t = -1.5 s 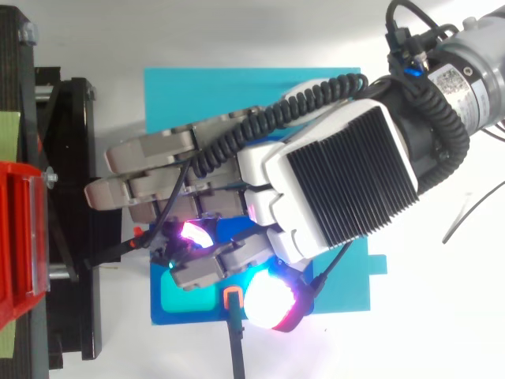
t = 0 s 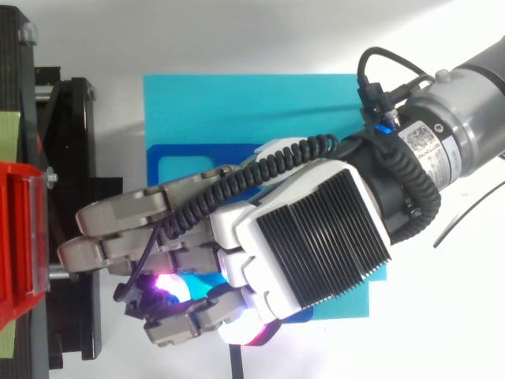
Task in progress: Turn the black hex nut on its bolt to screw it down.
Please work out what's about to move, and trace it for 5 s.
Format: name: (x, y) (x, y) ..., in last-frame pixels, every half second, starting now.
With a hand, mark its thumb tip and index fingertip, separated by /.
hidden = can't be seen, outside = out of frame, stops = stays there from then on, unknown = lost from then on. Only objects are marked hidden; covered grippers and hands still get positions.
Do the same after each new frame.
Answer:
five-fingered robot hand: (238, 328)/(174, 292) (246, 320)/(162, 284) (260, 301)/(159, 266) (267, 283)/(173, 248) (268, 276)/(181, 238) (271, 274)/(183, 236) (273, 269)/(185, 231) (274, 265)/(187, 226) (275, 261)/(188, 224) (274, 265)/(183, 226) (294, 273)/(192, 225)

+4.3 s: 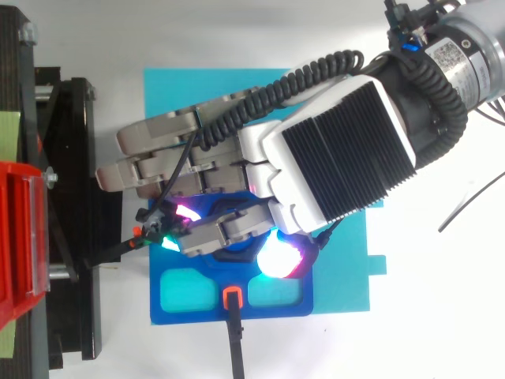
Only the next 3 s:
five-fingered robot hand: (275, 260)/(188, 222) (272, 273)/(176, 233) (327, 273)/(216, 212) (382, 273)/(256, 192) (436, 272)/(296, 171) (453, 293)/(294, 197) (455, 296)/(294, 208)

